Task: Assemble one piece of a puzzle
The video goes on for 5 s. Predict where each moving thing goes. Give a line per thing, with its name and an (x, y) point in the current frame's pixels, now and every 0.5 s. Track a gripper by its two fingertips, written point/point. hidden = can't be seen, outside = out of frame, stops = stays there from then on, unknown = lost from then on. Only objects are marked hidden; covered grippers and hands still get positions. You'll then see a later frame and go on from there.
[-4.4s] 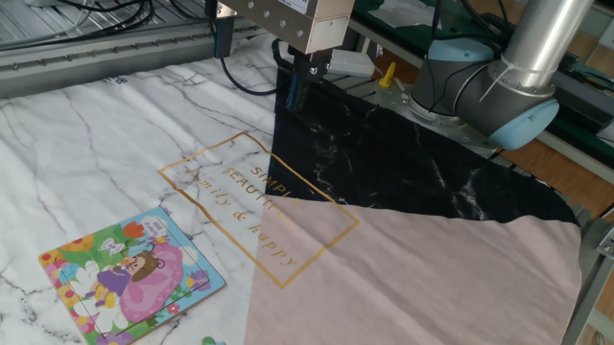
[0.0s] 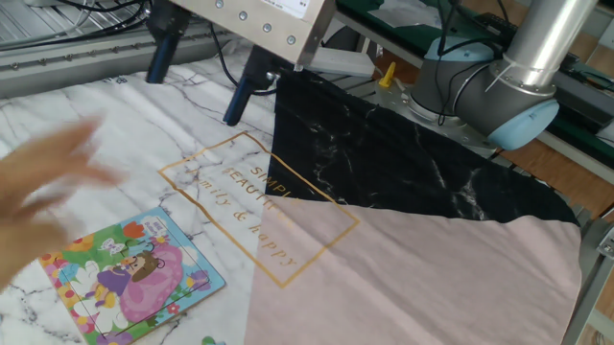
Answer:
robot gripper: (153, 81)/(230, 124) (196, 97)/(240, 121) (253, 114)/(270, 122) (277, 123)/(288, 127) (295, 121)/(306, 124) (315, 116)/(326, 119) (312, 120)/(324, 122) (277, 159)/(288, 163) (249, 173)/(261, 178) (221, 188)/(233, 193) (209, 195)/(222, 200)

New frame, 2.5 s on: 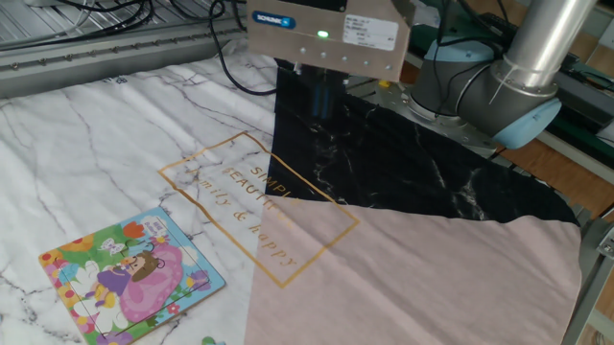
robot gripper: (315, 116)/(326, 119) (312, 120)/(324, 122) (277, 159)/(288, 163) (249, 173)/(261, 178) (221, 188)/(233, 193) (209, 195)/(222, 200) (213, 250)/(227, 254) (230, 283)/(244, 286) (214, 303)/(227, 308) (216, 321)/(229, 326) (197, 301)/(210, 307)

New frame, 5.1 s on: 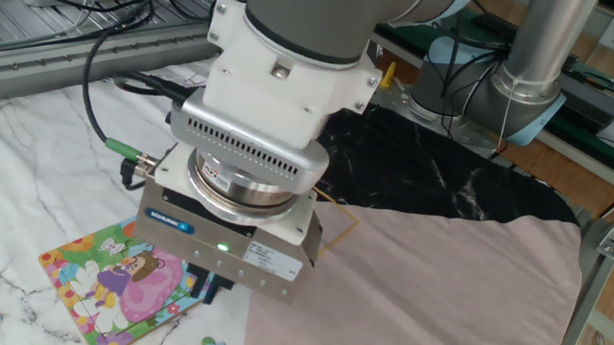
robot gripper: (194, 297)/(206, 303) (202, 301)/(226, 309) (199, 316)/(248, 329) (211, 342)/(240, 343) outside outside outside (197, 343)/(237, 343) (201, 343)/(242, 343) (196, 343)/(230, 343) (200, 343)/(240, 343)

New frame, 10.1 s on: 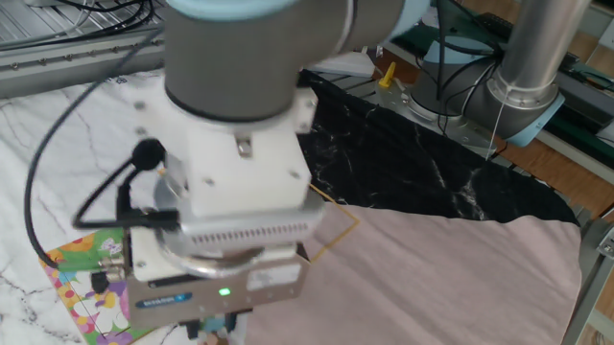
puzzle piece with girl's head: (213, 334) (194, 314) (170, 289) (150, 268) (149, 264) (148, 261) (146, 258) (142, 258) (139, 257) stops
robot gripper: (193, 337)/(230, 330) (174, 319)/(210, 308) (151, 296)/(186, 282) (132, 276)/(165, 260) (133, 273)/(160, 255) (133, 270)/(155, 250) (133, 267)/(151, 246) (128, 265)/(147, 244) (125, 264)/(144, 241) stops

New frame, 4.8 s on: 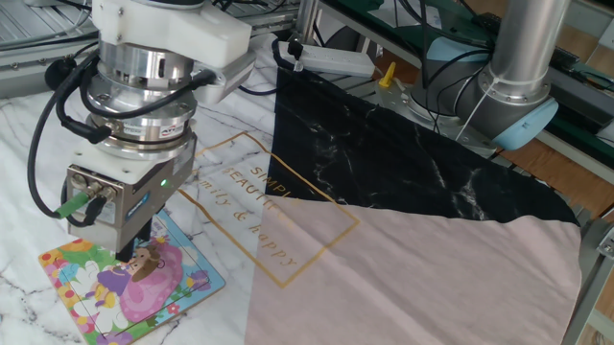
robot gripper: (124, 261)/(143, 240) (122, 257)/(143, 237) (121, 253)/(145, 234) (120, 250)/(147, 234) (123, 251)/(152, 236) (128, 253)/(157, 240) (121, 256)/(152, 244) stops

